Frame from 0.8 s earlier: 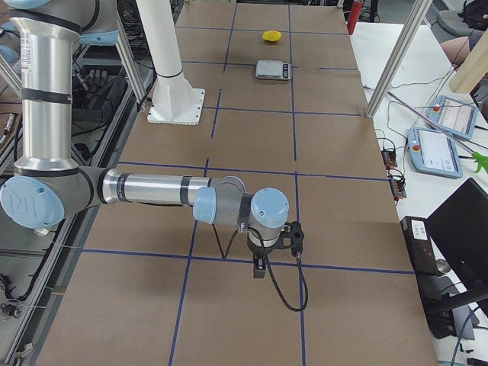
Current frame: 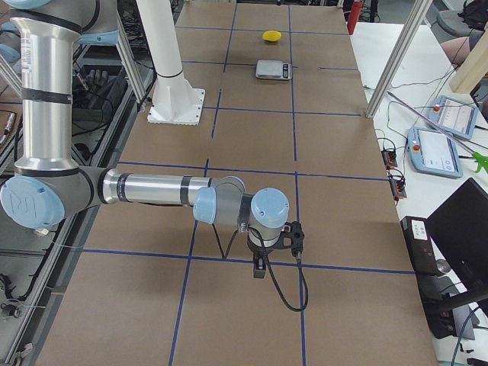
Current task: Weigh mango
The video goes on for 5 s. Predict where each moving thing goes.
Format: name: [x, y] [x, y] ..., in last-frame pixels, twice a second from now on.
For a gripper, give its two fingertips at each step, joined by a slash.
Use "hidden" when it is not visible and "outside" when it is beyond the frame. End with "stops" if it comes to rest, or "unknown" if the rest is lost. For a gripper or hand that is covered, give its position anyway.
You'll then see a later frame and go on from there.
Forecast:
yellow mango: [271, 36] [271, 36] [272, 36] [274, 35] [275, 38] [274, 50] [273, 58] [272, 62] stops
right gripper: outside outside [273, 33]/[273, 28] [275, 36]/[275, 32] [275, 42]/[275, 38] [275, 53]/[275, 49] [275, 61]/[275, 56] [275, 62]/[275, 58] [279, 53]/[279, 48] [284, 43]/[284, 38] outside

